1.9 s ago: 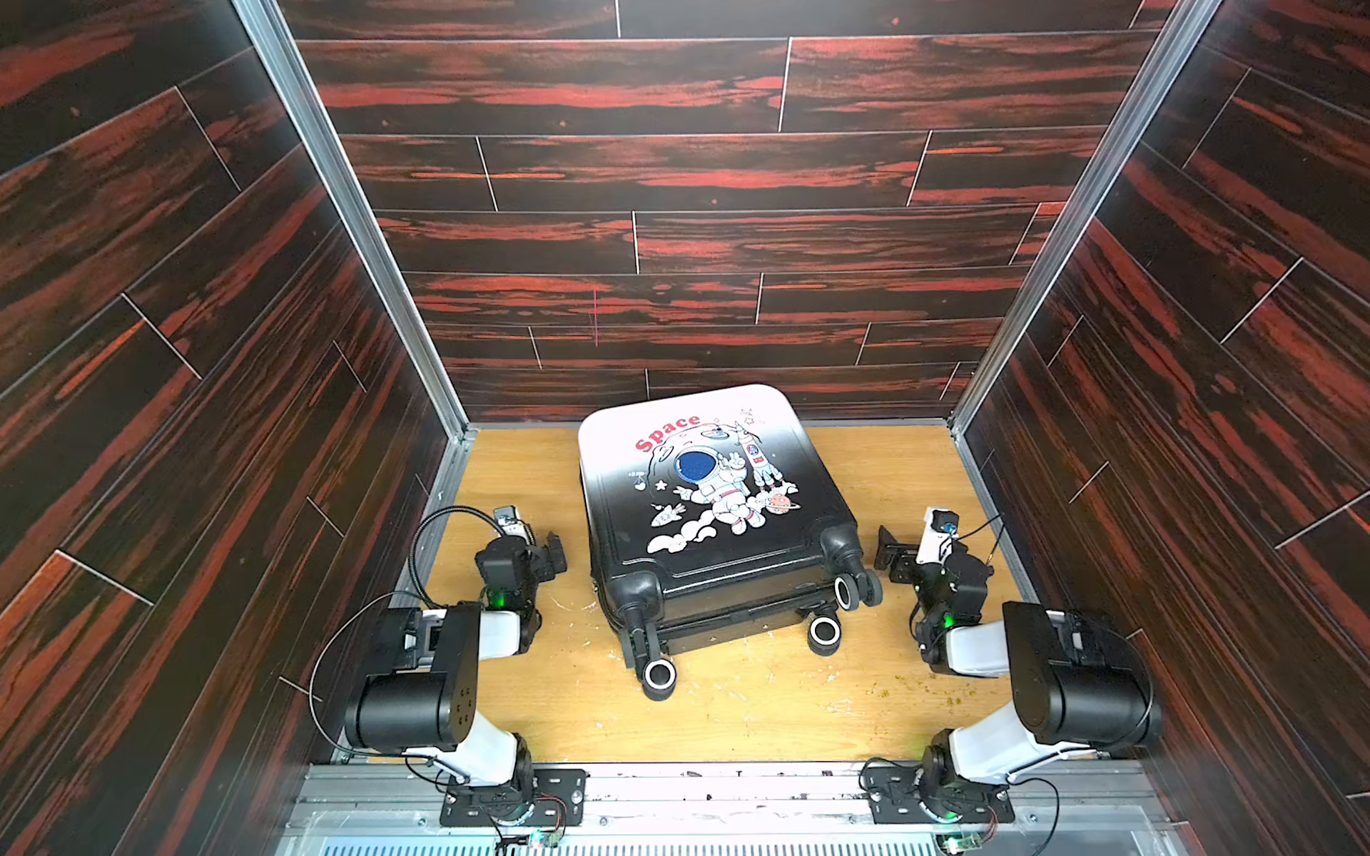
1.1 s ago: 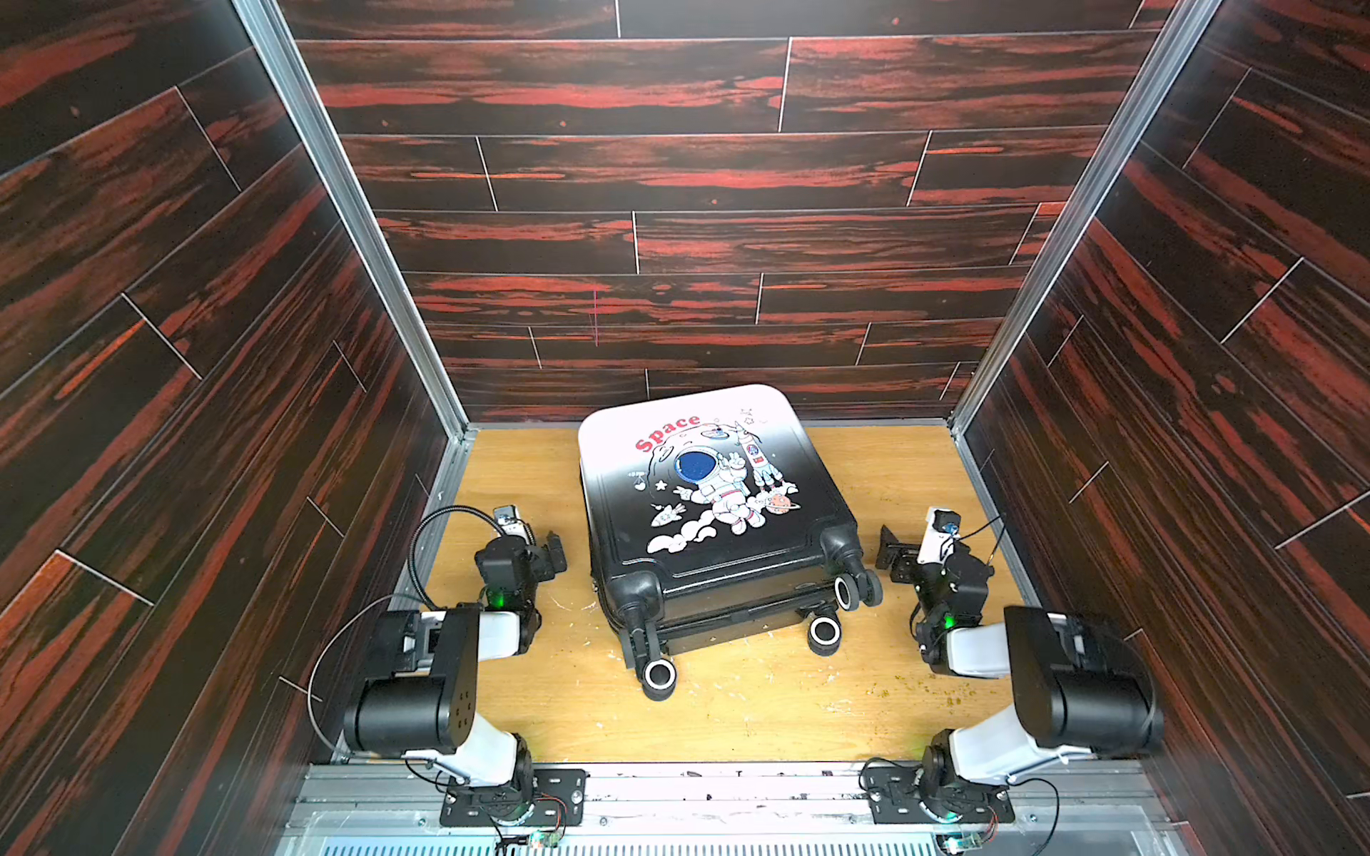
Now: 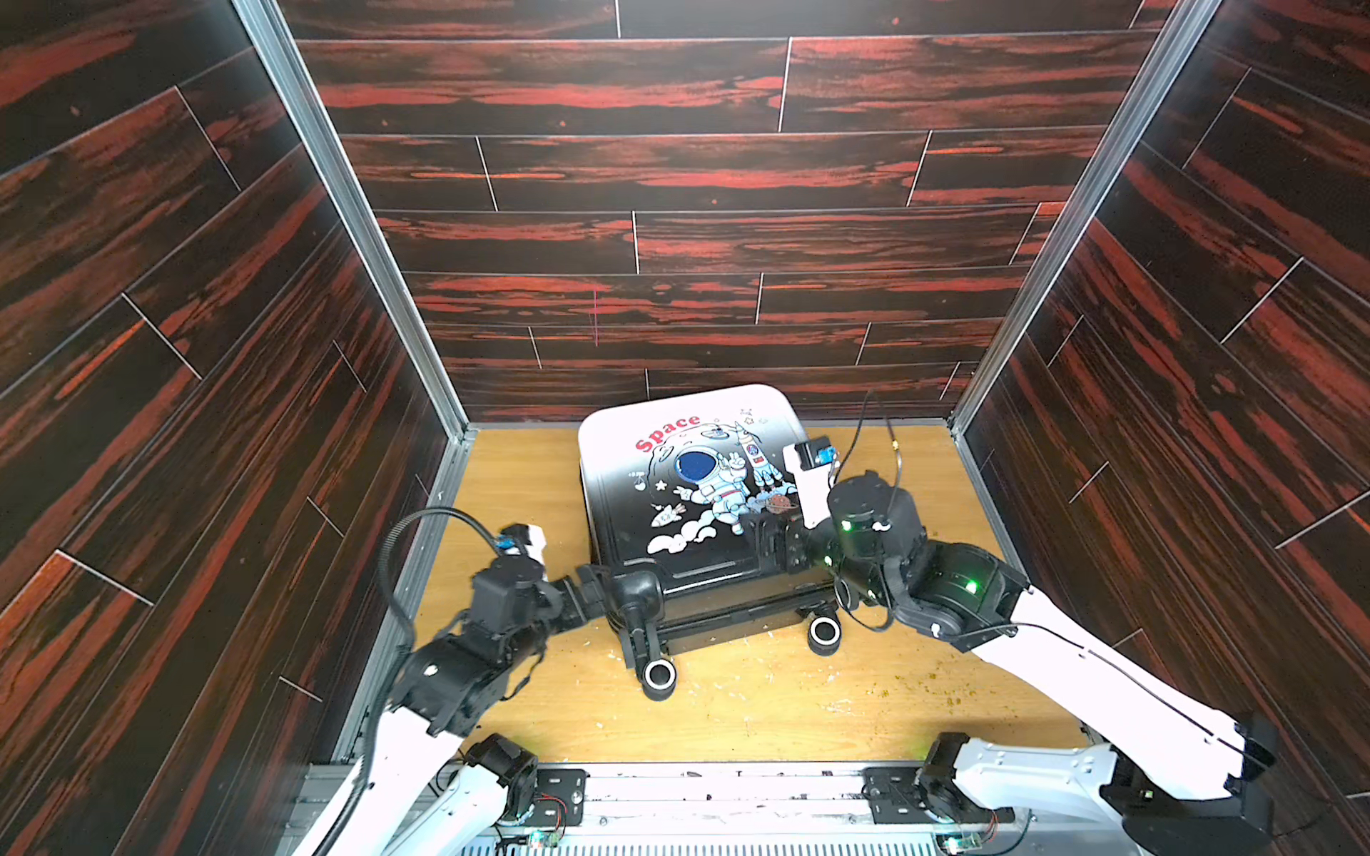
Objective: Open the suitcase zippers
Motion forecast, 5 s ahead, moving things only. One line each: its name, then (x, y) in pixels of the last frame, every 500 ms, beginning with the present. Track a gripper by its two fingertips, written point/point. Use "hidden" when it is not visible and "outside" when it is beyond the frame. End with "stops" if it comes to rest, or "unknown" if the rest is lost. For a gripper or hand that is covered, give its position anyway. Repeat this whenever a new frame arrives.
astronaut-print suitcase: (715, 520) (772, 496) (795, 486) (804, 479) (807, 476) (820, 473) (839, 475) stops
robot's left gripper: (561, 593)/(611, 574) (660, 565)/(704, 552) (667, 580)/(701, 593) (692, 571)/(716, 590) (686, 550)/(708, 565) (714, 538)/(732, 556) (767, 562)/(779, 580) (757, 584)/(767, 599) (768, 576)/(781, 592) (776, 571)/(785, 582) (782, 572)/(782, 572)
robot's right gripper: (741, 517)/(796, 498) (721, 599)/(764, 583) (789, 577)/(831, 561) (781, 607)/(811, 570) (800, 624)/(827, 583) (795, 632)/(822, 595) (824, 597)/(862, 568) (833, 591)/(873, 566) (831, 590)/(871, 566) (836, 590)/(877, 566) (841, 578)/(897, 562)

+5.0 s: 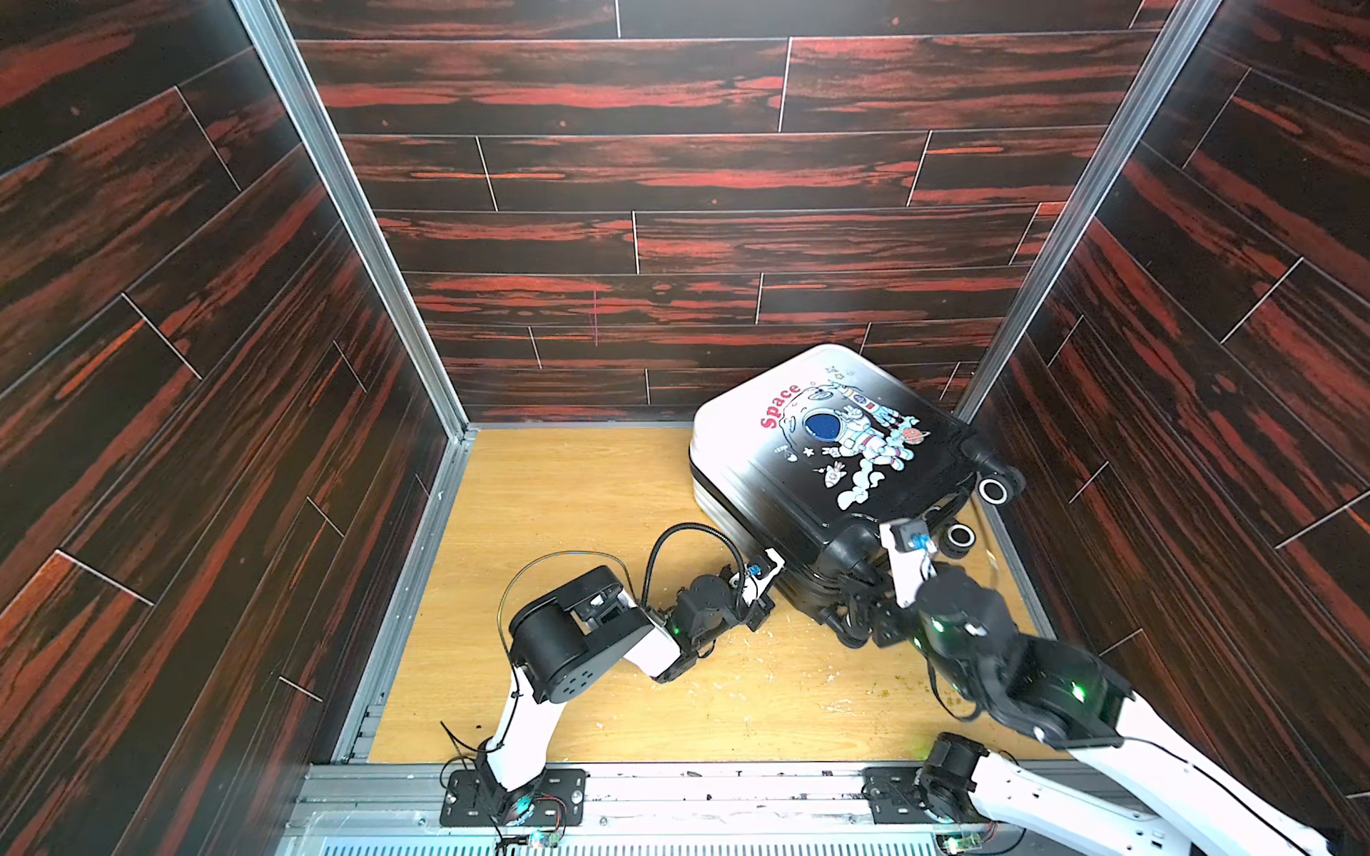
astronaut-print suitcase: (841, 473) (841, 473) (826, 479) (817, 475) (808, 470) (798, 462) stops
robot's left gripper: (782, 572)/(782, 572) (774, 574)/(775, 575) (752, 586)/(752, 586) (748, 599)/(748, 599) (762, 600)/(762, 600) (806, 612)/(806, 612) (750, 544)/(788, 565) (718, 576)/(768, 567) (750, 583)/(790, 565) (725, 573)/(774, 556) (725, 569)/(767, 554)
robot's right gripper: (841, 578)/(897, 562) (823, 561)/(872, 563) (788, 571)/(805, 576) (760, 558)/(778, 568) (740, 545)/(760, 557) (722, 528)/(745, 537) (812, 480)/(850, 484) (817, 534)/(852, 537) (818, 571)/(851, 574) stops

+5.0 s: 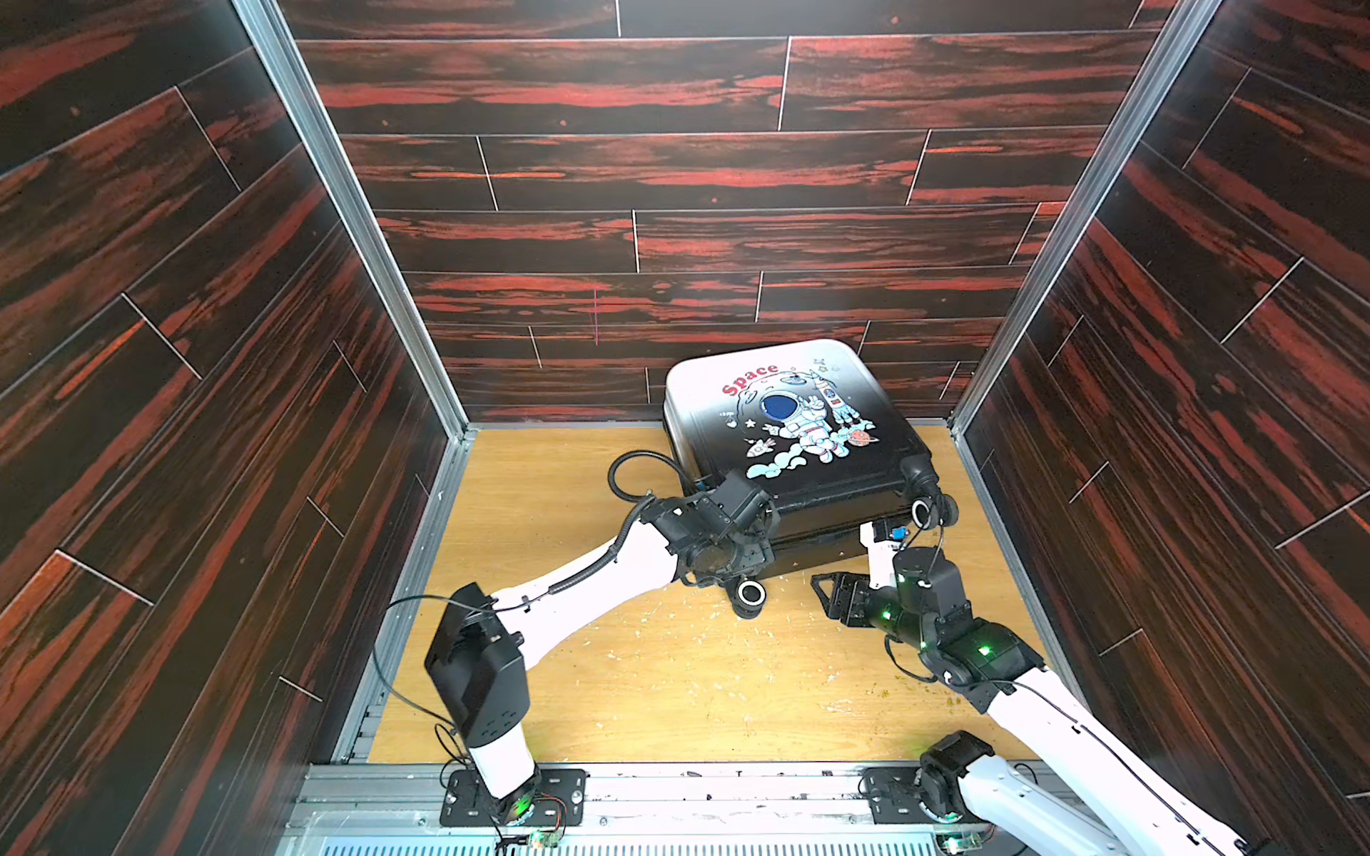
robot's left gripper: (725, 569)/(767, 554) (733, 566)/(768, 552) (728, 561)/(770, 543) (731, 545)/(774, 527) (716, 561)/(761, 550) (722, 565)/(768, 555) (745, 571)/(789, 560) (747, 561)/(774, 553) (759, 552)/(785, 540) (769, 547)/(793, 533) (768, 542)/(791, 527)
robot's right gripper: (812, 580)/(844, 582) (805, 586)/(830, 586) (802, 584)/(827, 583) (802, 586)/(827, 585) (804, 588)/(830, 587) (802, 590)/(828, 590) (802, 590)/(828, 590) (808, 591)/(834, 590) (785, 609)/(809, 593) (748, 578)/(779, 562) (744, 559)/(772, 547)

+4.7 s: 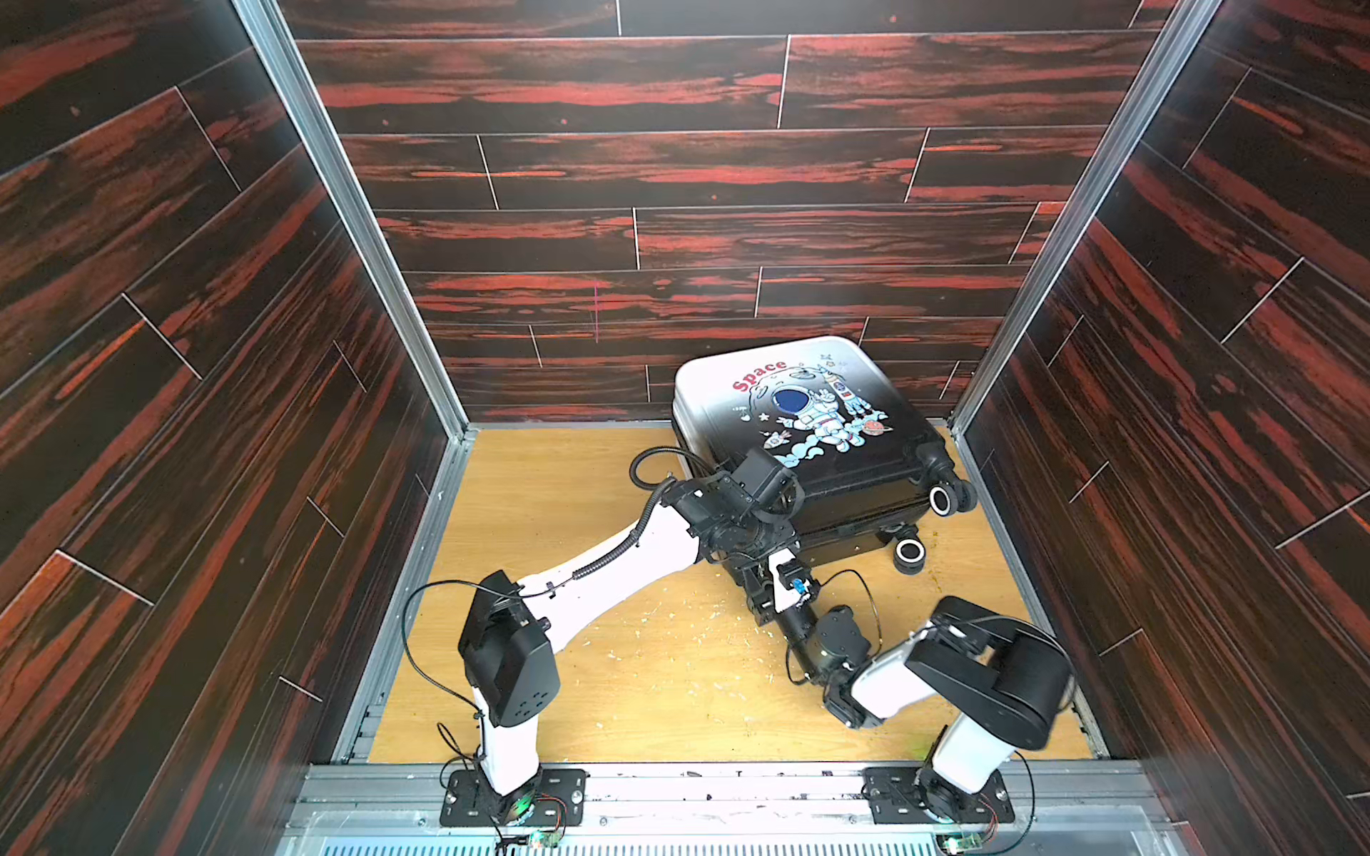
astronaut-print suitcase: (811, 460) (808, 459) (804, 458) (801, 457) (804, 456) (809, 456) (823, 454) (823, 459) (788, 467) (715, 473) (689, 474)
robot's left gripper: (769, 547)/(793, 532) (768, 543)/(791, 527) (754, 538)/(776, 522) (744, 532)/(766, 516) (743, 529)/(764, 512) (759, 532)/(781, 515) (789, 534)/(812, 519) (770, 535)/(793, 519) (703, 532)/(726, 517) (602, 526)/(622, 507) (565, 533)/(594, 517)
robot's right gripper: (741, 560)/(773, 546) (748, 557)/(771, 548) (762, 550)/(763, 549) (755, 563)/(771, 553) (736, 547)/(756, 537) (746, 545)/(768, 540) (778, 547)/(783, 546) (801, 550)/(805, 549) (814, 549)/(818, 548) (821, 547)/(825, 546) (795, 550)/(799, 548)

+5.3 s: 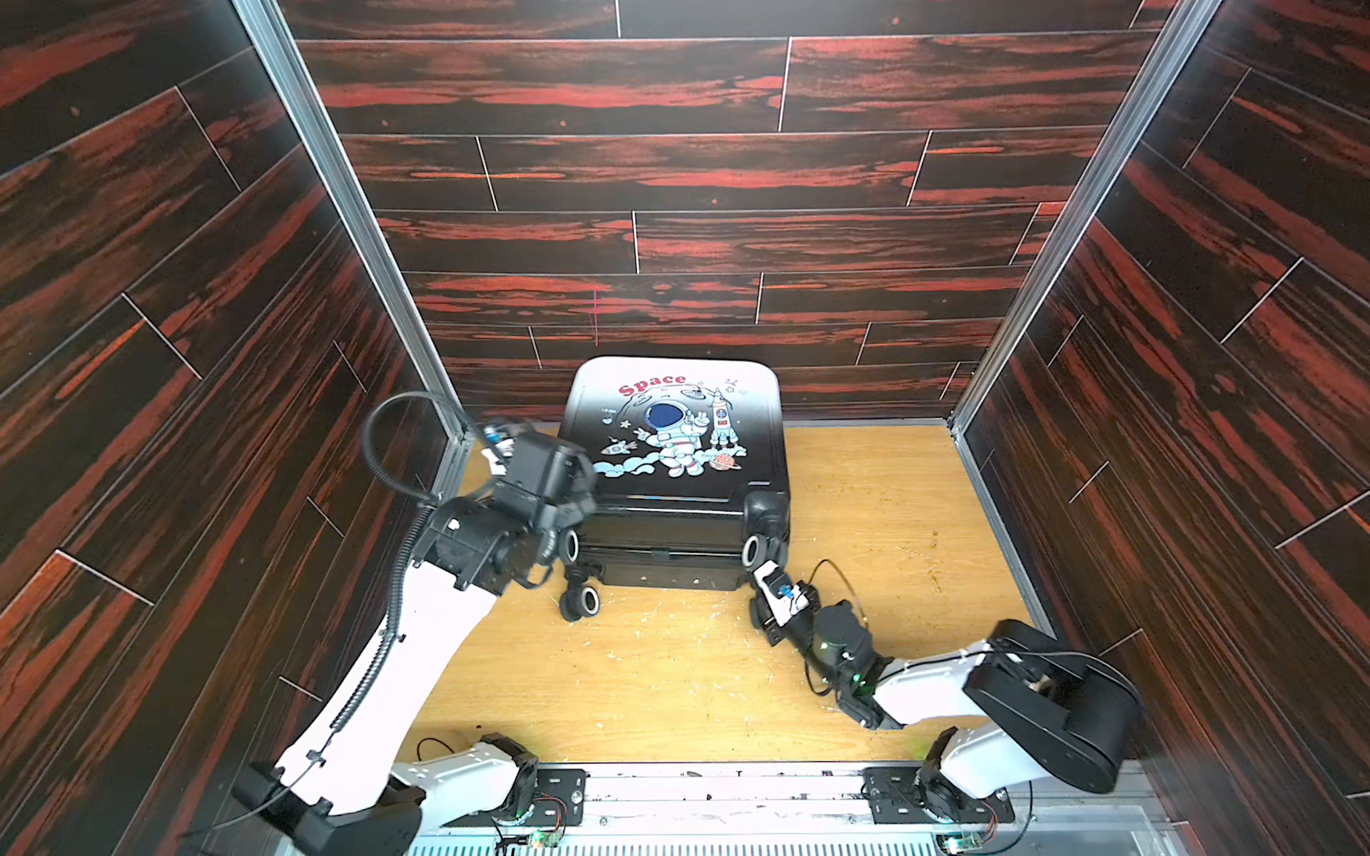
astronaut-print suitcase: (674, 477) (657, 481) (657, 481) (658, 481) (660, 480) (663, 475) (656, 467) (653, 464) (641, 466) (628, 477) (627, 475)
robot's left gripper: (511, 510)/(572, 484) (678, 530)/(740, 531) (710, 571)/(762, 569) (740, 579)/(767, 577) (762, 560)/(786, 547) (772, 542)/(793, 527) (768, 528)/(788, 511) (760, 526)/(780, 509) (734, 538)/(755, 522) (699, 570)/(724, 559) (704, 564)/(728, 552)
robot's right gripper: (751, 578)/(754, 575) (725, 608)/(726, 608) (730, 616)/(731, 615) (751, 623)/(763, 613) (737, 610)/(760, 593) (737, 572)/(758, 562) (744, 551)/(752, 548) (754, 551)/(755, 550) (780, 540)/(781, 540) (754, 579)/(772, 565) (707, 587)/(731, 566)

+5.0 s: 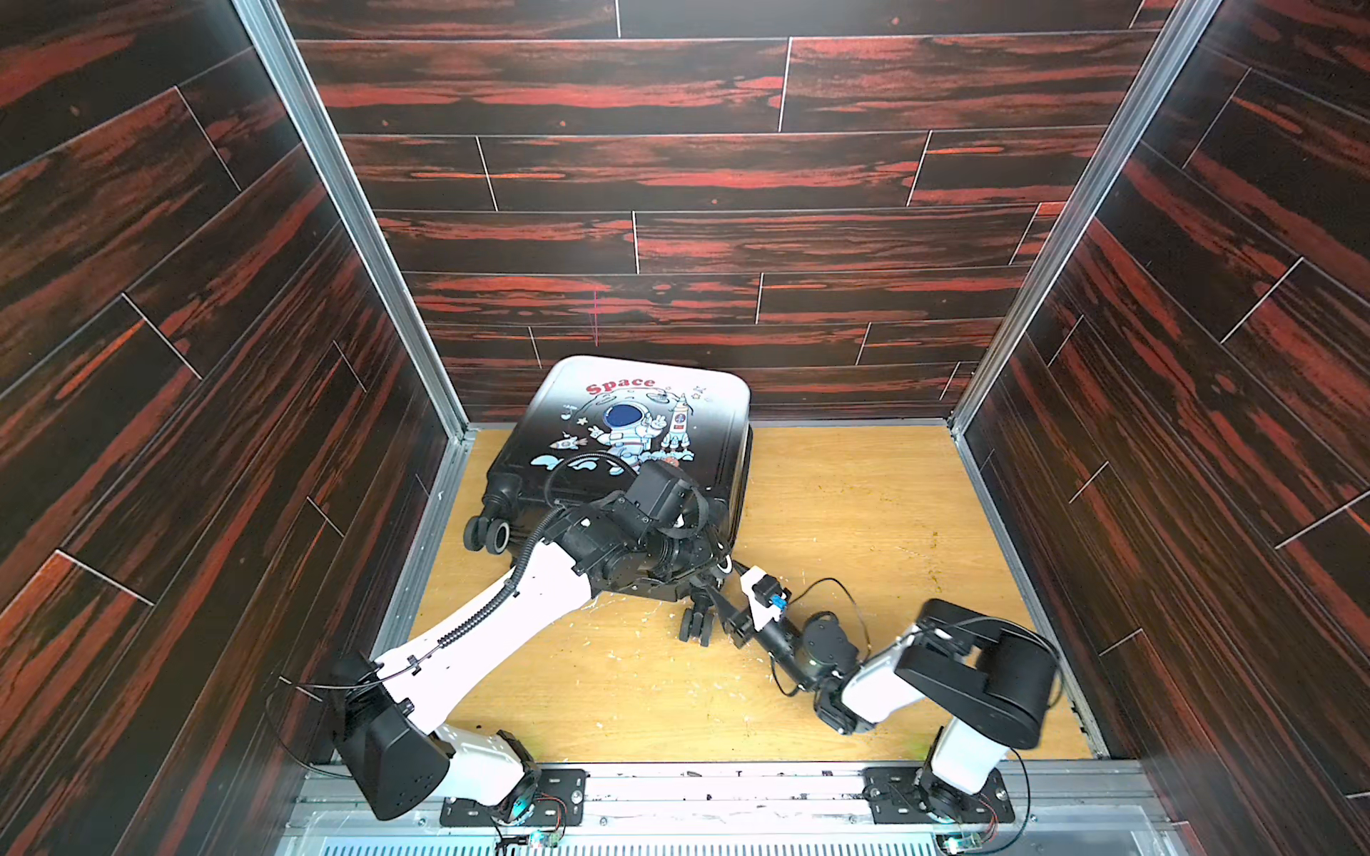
astronaut-print suitcase: (627, 475) (627, 473) (626, 477) (627, 489) (639, 505) (658, 492) (626, 467) (607, 465) (633, 477) (716, 495) (747, 546)
robot's left gripper: (705, 564)/(729, 551) (712, 555)/(735, 540) (707, 558)/(730, 545) (692, 589)/(718, 585) (680, 629)/(706, 635) (631, 601)/(659, 610) (575, 556)/(605, 560) (555, 565)/(594, 567) (656, 581)/(673, 588) (742, 614)/(763, 634) (521, 559)/(588, 561)
robot's right gripper: (706, 585)/(731, 564) (718, 571)/(724, 567) (727, 567)/(730, 565) (743, 568)/(746, 565) (781, 519)/(785, 518) (828, 502)/(832, 502) (797, 540)/(798, 539) (804, 520)/(814, 519) (846, 454)/(856, 456) (855, 461)/(871, 463) (852, 447)/(884, 455)

